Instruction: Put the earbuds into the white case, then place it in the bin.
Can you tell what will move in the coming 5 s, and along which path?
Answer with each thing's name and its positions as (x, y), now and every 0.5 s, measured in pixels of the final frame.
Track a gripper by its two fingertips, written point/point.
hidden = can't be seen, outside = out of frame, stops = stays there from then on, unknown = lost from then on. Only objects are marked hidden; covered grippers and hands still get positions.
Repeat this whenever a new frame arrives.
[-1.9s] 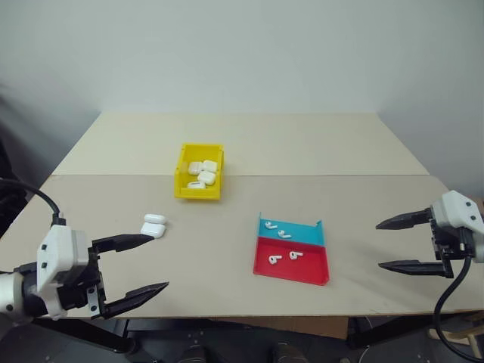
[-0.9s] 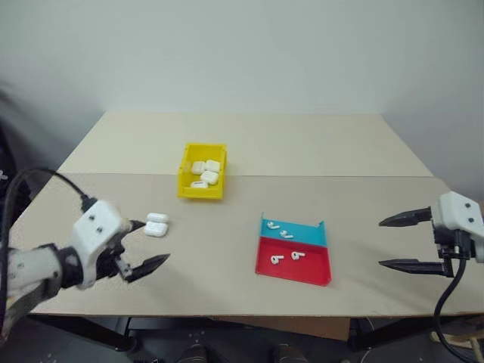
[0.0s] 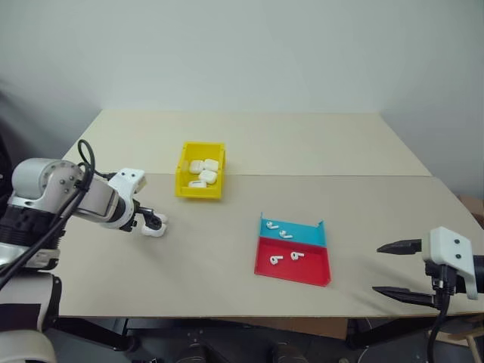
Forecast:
white earbud charging case: (154, 225) (154, 225) (154, 225) (157, 222) (173, 203) (188, 184) (221, 184) (228, 225) (215, 254) (213, 255) (210, 253)
left gripper: (139, 219)/(160, 226) (139, 223)/(165, 228) (139, 228)/(169, 229) (144, 224)/(172, 227) (163, 204)/(188, 212) (182, 184)/(203, 197) (216, 179)/(239, 198) (224, 212)/(245, 240) (214, 239)/(230, 271) (213, 239)/(229, 269) (211, 238)/(226, 267)
right gripper: (377, 250)/(372, 287) (375, 253)/(369, 290) (374, 256)/(366, 292) (373, 253)/(366, 288) (374, 241)/(367, 278) (374, 229)/(368, 267) (351, 230)/(355, 268) (312, 240)/(316, 267) (285, 249)/(288, 267) (273, 252)/(276, 266) (271, 253)/(273, 266)

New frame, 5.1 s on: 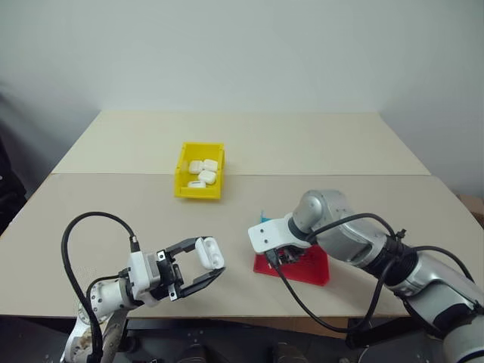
white earbud charging case: (209, 253) (209, 253) (209, 253) (211, 247) (222, 228) (256, 195) (262, 191) (262, 196) (262, 200) (259, 207) (243, 226)
white earbud: hidden hidden hidden hidden (280, 222) (301, 153) (289, 152) (280, 166) (271, 179) (262, 191) (246, 213)
left gripper: (210, 238)/(225, 267) (209, 238)/(225, 267) (209, 239)/(225, 268) (210, 233)/(226, 261) (220, 215)/(238, 244) (250, 183)/(273, 216) (257, 179)/(280, 214) (257, 183)/(280, 219) (257, 187)/(279, 224) (254, 193)/(276, 230) (240, 212)/(258, 247)
right gripper: (271, 253)/(273, 265) (271, 255)/(273, 264) (271, 256)/(273, 263) (271, 249)/(273, 257) (277, 218)/(276, 227) (299, 147)/(293, 160) (287, 143)/(283, 161) (278, 156)/(275, 175) (269, 169)/(267, 188) (265, 179)/(264, 198) (272, 188)/(273, 209)

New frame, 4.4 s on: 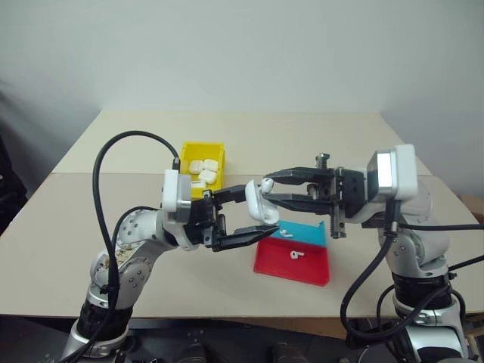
white earbud charging case: (262, 203) (246, 222) (231, 241) (222, 253) (223, 254) (224, 254) (225, 254) (225, 254) (225, 254) (227, 249) (237, 226)
white earbud: (265, 187) (249, 208) (233, 230) (224, 243) (225, 244) (226, 244) (226, 244) (226, 244) (226, 244) (228, 240) (238, 217)
white earbud: hidden hidden hidden (271, 225) hidden hidden (271, 225) (271, 225) (271, 225) (273, 218) (284, 181)
left gripper: (257, 189)/(279, 227) (243, 208)/(262, 244) (229, 227)/(244, 261) (221, 238)/(235, 270) (222, 240)/(236, 271) (222, 240)/(237, 271) (223, 240)/(237, 271) (223, 240)/(237, 271) (223, 240)/(237, 271) (225, 236)/(240, 267) (234, 213)/(251, 245)
right gripper: (264, 177)/(262, 196) (270, 186)/(271, 207) (277, 196)/(280, 218) (276, 205)/(280, 227) (269, 213)/(274, 230) (266, 219)/(270, 231) (267, 221)/(269, 229) (267, 222)/(268, 228) (267, 222)/(268, 228) (269, 214)/(270, 221) (282, 177)/(280, 186)

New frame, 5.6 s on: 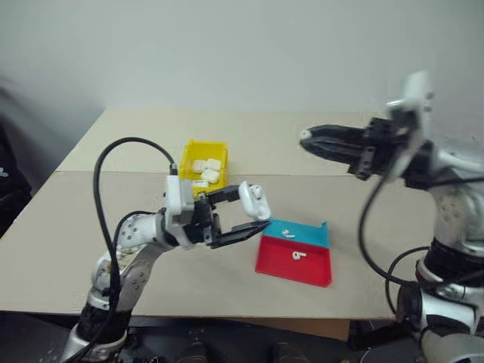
white earbud charging case: (255, 201) (269, 197) (269, 199) (271, 200) (270, 199) (272, 199) (277, 196) (274, 189) (269, 176) (250, 128) (205, 144)
white earbud: (256, 191) (272, 187) (272, 188) (274, 190) (273, 190) (275, 191) (280, 192) hidden hidden hidden hidden
white earbud: (306, 135) (306, 170) (278, 197) (278, 201) (278, 205) (279, 205) (283, 203) hidden hidden hidden hidden
left gripper: (250, 189)/(270, 222) (266, 184)/(286, 220) (267, 185)/(287, 221) (268, 188)/(287, 222) (267, 187)/(287, 220) (268, 187)/(286, 219) (272, 183)/(290, 215) (268, 177)/(287, 207) (262, 165)/(282, 192) (241, 121)/(264, 140) (192, 142)/(216, 146)
right gripper: (304, 132)/(299, 142) (306, 163)/(299, 176) (278, 189)/(272, 203) (278, 194)/(273, 209) (295, 185)/(288, 215) (290, 155)/(288, 167) (252, 176)/(251, 183) (257, 167)/(256, 173) (273, 143)/(272, 147) (297, 131)/(297, 135) (303, 181)/(303, 184)

